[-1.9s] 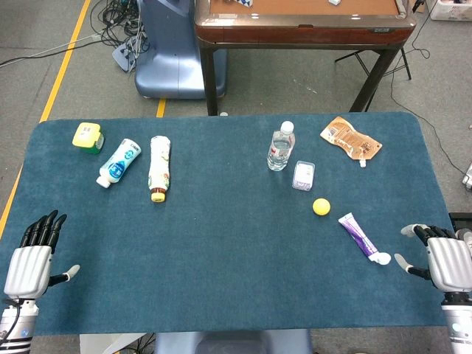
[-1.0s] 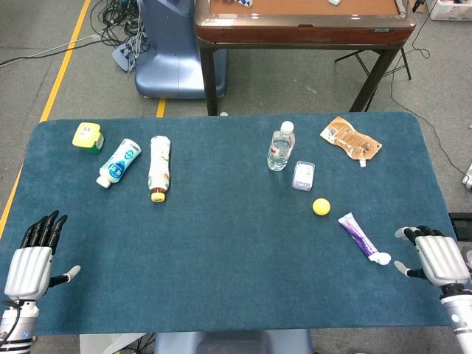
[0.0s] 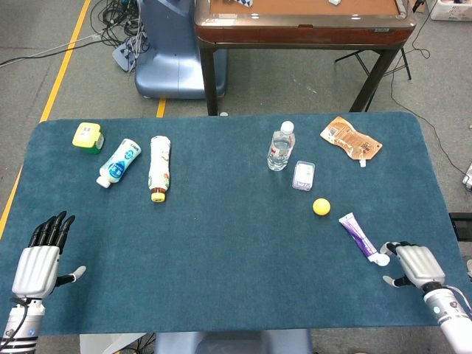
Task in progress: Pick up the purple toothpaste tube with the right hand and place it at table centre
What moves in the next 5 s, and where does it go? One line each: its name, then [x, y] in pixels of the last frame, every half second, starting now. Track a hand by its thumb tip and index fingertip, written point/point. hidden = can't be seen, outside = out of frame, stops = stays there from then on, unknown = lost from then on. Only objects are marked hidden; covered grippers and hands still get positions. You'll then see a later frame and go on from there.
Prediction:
purple toothpaste tube: [364, 239] [363, 239] [363, 240] [363, 240] [360, 237] [356, 237] [354, 237] [353, 237] [353, 237] [352, 236] [348, 235]
left robot hand: [85, 268]/[74, 216] [81, 268]/[70, 217] [81, 268]/[70, 217] [81, 269]/[69, 218] [79, 270]/[67, 219] stops
right robot hand: [383, 277]/[382, 251] [365, 273]/[361, 244] [378, 256]/[371, 217] [385, 245]/[372, 203] [366, 248]/[350, 208] [347, 246]/[331, 207] [350, 247]/[340, 211] [352, 244]/[348, 221] [351, 243]/[348, 226] [347, 243]/[345, 228] [344, 240]/[341, 226]

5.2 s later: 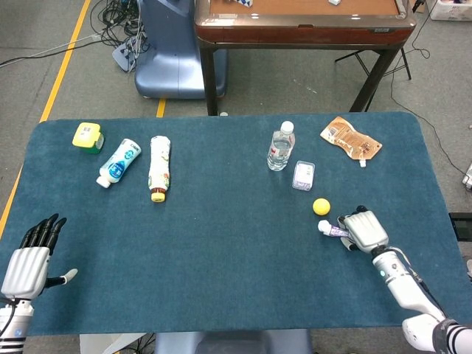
purple toothpaste tube: [347, 234] [319, 228] [280, 229] [256, 231] [242, 232] [233, 232] [232, 228] [233, 224] [235, 223] [234, 228] [216, 239]
left robot hand: [77, 270]/[66, 218] [91, 250]/[92, 198] [125, 236]/[145, 204] [155, 246]/[182, 221] [174, 249]/[203, 226] [182, 248]/[211, 227] [177, 248]/[205, 226] [174, 247]/[201, 225] [163, 240]/[182, 208] [136, 224]/[145, 184] [118, 207]/[134, 172]
right robot hand: [342, 239]/[340, 225] [313, 233]/[309, 220] [278, 234]/[270, 221] [253, 235]/[244, 222] [239, 236]/[230, 223] [230, 236]/[222, 223] [230, 233]/[223, 219] [230, 229]/[224, 215] [233, 227]/[228, 213] [232, 232]/[229, 218] [215, 243]/[213, 230]

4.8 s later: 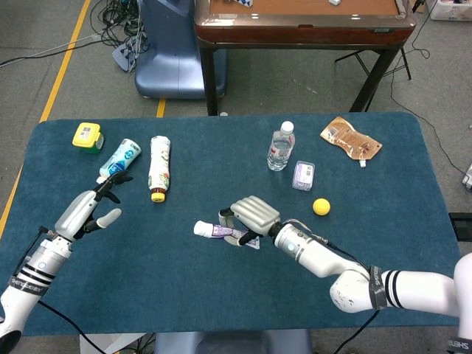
purple toothpaste tube: [226, 234] [202, 245] [183, 244] [165, 244] [156, 244] [152, 242] [151, 241] [152, 242] [177, 239] [212, 245] [213, 247]
left robot hand: [120, 211]/[132, 178] [121, 205]/[140, 167] [145, 216]/[160, 170] [160, 222]/[174, 174] [163, 223]/[179, 176] [162, 222]/[179, 174] [160, 219]/[179, 172] [160, 219]/[178, 171] [151, 218]/[167, 170] [147, 223]/[157, 176] [138, 222]/[138, 174]
right robot hand: [225, 238]/[223, 225] [201, 248]/[200, 235] [182, 248]/[183, 234] [164, 248]/[166, 233] [153, 246]/[157, 231] [149, 244]/[153, 230] [147, 243]/[151, 229] [147, 243]/[152, 229] [174, 242]/[174, 229] [210, 250]/[203, 237] [236, 238]/[219, 205]

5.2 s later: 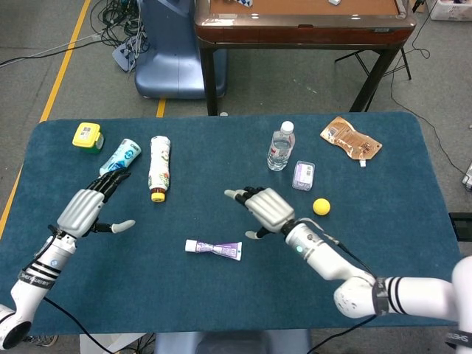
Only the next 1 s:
left robot hand: [135, 222]/[131, 173] [91, 234]/[86, 182] [67, 254]/[52, 203]
right robot hand: [246, 234]/[226, 192] [319, 223]/[315, 192] [385, 247]/[390, 218]

